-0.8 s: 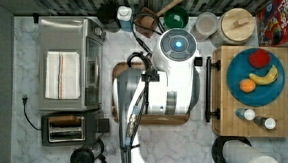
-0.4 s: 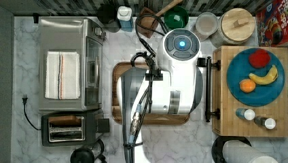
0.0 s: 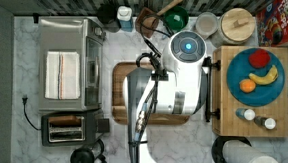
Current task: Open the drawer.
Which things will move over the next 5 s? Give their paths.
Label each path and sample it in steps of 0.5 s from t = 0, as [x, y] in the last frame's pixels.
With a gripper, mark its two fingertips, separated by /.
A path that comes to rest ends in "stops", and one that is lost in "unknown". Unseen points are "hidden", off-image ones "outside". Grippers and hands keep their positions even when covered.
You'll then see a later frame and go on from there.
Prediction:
wooden drawer with black handle: [242, 90] [242, 90] [242, 90] [242, 90] [242, 90] [242, 90] [242, 90] [242, 90] [240, 90] [231, 90] [218, 90]
gripper: [177, 81]/[160, 65] [187, 76]/[166, 68] [202, 80]/[180, 77] [221, 76]/[199, 74] [226, 80]/[205, 78] [218, 86]/[198, 84] [214, 90]/[195, 89] [215, 88]/[197, 85] [209, 82]/[191, 79] [201, 82]/[184, 80] [186, 83]/[169, 80]

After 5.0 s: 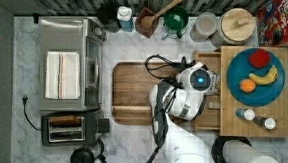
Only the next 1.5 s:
wooden drawer with black handle: [218, 90] [206, 90] [199, 90] [197, 90]
gripper: [186, 83]/[169, 80] [175, 85]/[157, 82] [167, 85]/[150, 81] [166, 86]/[149, 80]

